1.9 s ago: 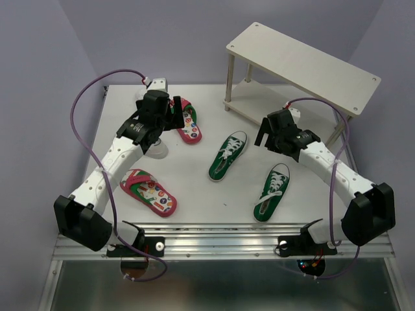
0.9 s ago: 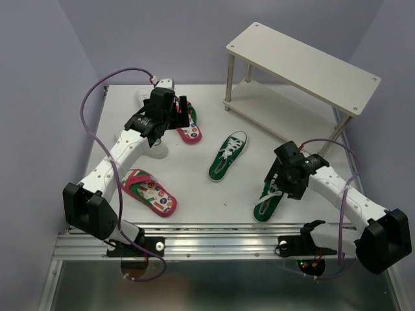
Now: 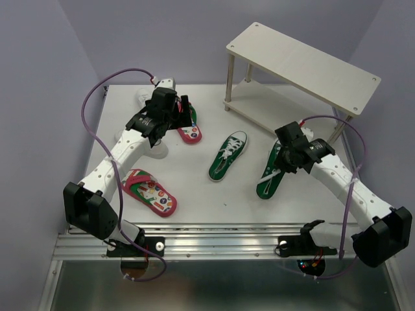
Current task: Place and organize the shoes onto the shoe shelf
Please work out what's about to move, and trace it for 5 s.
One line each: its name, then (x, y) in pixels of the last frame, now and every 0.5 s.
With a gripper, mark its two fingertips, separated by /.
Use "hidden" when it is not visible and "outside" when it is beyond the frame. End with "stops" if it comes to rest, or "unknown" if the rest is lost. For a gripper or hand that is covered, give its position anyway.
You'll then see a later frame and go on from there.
green sneaker: (272, 169) (281, 154) (291, 144) (295, 148) (294, 148) (294, 148) (295, 148) (296, 148) (296, 143) (300, 125) (306, 124)
robot's right gripper: (277, 167)/(278, 167) (289, 149)/(290, 149) (292, 141)/(293, 141) (291, 143)/(301, 147) (285, 140)/(303, 151) (279, 163)/(294, 171) (278, 165)/(292, 174) (274, 170)/(285, 176) (281, 172)/(282, 172) (286, 154)/(287, 154) (296, 153)/(297, 153)

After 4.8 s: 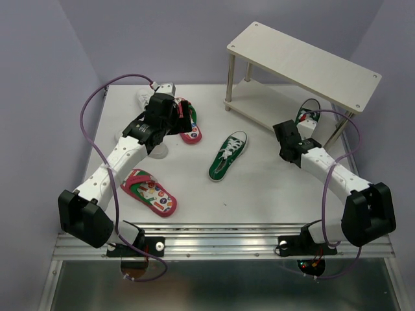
green sneaker: (304, 126) (309, 122) (312, 120) (312, 123) (311, 127) stops
green sneaker: (228, 156) (228, 156) (228, 156) (228, 156) (228, 156) (228, 156) (228, 156) (228, 156) (230, 154) (252, 129) (275, 124)
robot's left gripper: (167, 125)/(189, 123) (166, 125)/(188, 123) (163, 125)/(185, 122) (162, 126)/(185, 123) (161, 131)/(184, 128) (185, 152)/(208, 154) (206, 167)/(225, 173) (218, 170)/(219, 170) (223, 165)/(223, 165) (239, 142)/(239, 142) (266, 133)/(266, 133)
robot's right gripper: (292, 154)/(292, 154) (296, 150)/(297, 150) (299, 147)/(299, 148) (300, 148)/(301, 149) (295, 138)/(311, 147) (293, 142)/(314, 154) (296, 140)/(317, 152) (298, 139)/(320, 152) (304, 134)/(326, 148) (312, 130)/(334, 145) (319, 122)/(341, 138)

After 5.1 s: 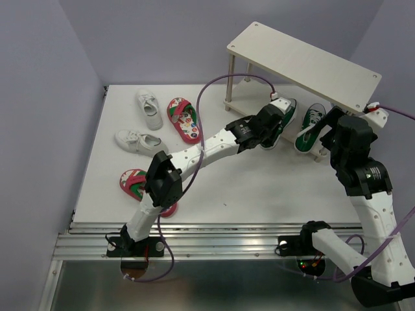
green sneaker: (279, 124) (293, 123) (300, 117) (296, 116) (296, 117) (296, 117) (296, 117) (295, 117) (293, 117) (287, 116) (291, 119)
robot's left gripper: (270, 134)/(270, 134) (281, 133)/(281, 133) (286, 129)/(286, 129) (285, 128)/(285, 128) (284, 117)/(300, 125) (277, 115)/(296, 125) (276, 128)/(293, 135) (276, 126)/(287, 129) (280, 126)/(280, 126) (273, 122)/(273, 122) (284, 127)/(284, 127)
robot's right gripper: (319, 122)/(342, 138) (318, 123)/(341, 139) (318, 122)/(341, 138) (315, 120)/(339, 136) (314, 120)/(337, 136) (310, 126)/(332, 142) stops

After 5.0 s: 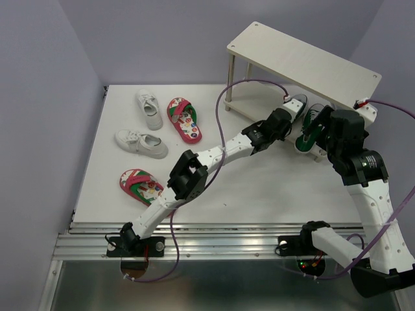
white sneaker: (141, 144) (141, 144) (141, 144) (141, 144) (141, 144) (141, 144) (141, 144) (141, 144) (142, 144) (153, 139) (181, 126)
robot's left gripper: (282, 126)/(283, 126) (288, 131)/(288, 131) (290, 132)/(290, 132) (288, 130)/(293, 134) (281, 129)/(292, 137) (253, 142)/(266, 149) (168, 118)/(185, 114) (153, 135)/(167, 128) (155, 140)/(167, 133) (157, 141)/(157, 141) (177, 120)/(177, 120)
robot's right gripper: (311, 125)/(334, 140) (311, 125)/(333, 140) (310, 126)/(332, 141) (309, 126)/(331, 141) (310, 126)/(332, 141) (307, 127)/(329, 143) (302, 129)/(324, 143) (298, 129)/(318, 143) stops

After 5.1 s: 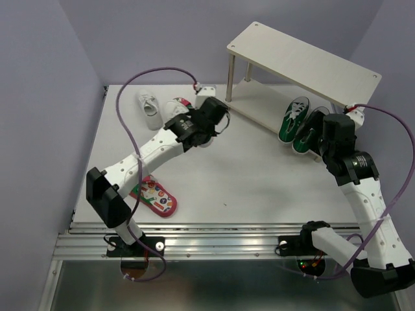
white sneaker: (189, 123) (235, 155) (233, 165) (233, 165) (233, 165) (230, 165) (224, 160) (219, 154) (219, 154) (218, 154) (226, 133)
robot's left gripper: (204, 127)/(204, 127) (241, 163)/(244, 165) (232, 161)/(244, 166) (221, 170)/(235, 171) (220, 173)/(231, 173) (225, 175)/(229, 175) (211, 166)/(211, 166) (198, 150)/(215, 156) (198, 158)/(213, 157) (202, 164)/(204, 163) (209, 140)/(209, 140)

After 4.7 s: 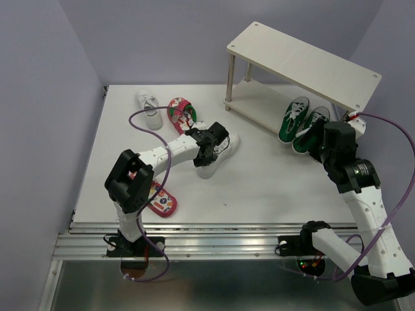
white sneaker: (217, 154) (232, 120) (244, 107) (254, 101) (252, 94) (252, 96) stops
robot's left gripper: (202, 163)/(202, 163) (214, 127)/(214, 127) (222, 117)/(222, 117) (235, 109)/(235, 109) (233, 103)/(233, 103) (235, 105)/(235, 105) (235, 103)/(245, 97) (211, 94)/(223, 87) (141, 105)/(152, 95) (136, 118)/(145, 110) (145, 118)/(145, 118)

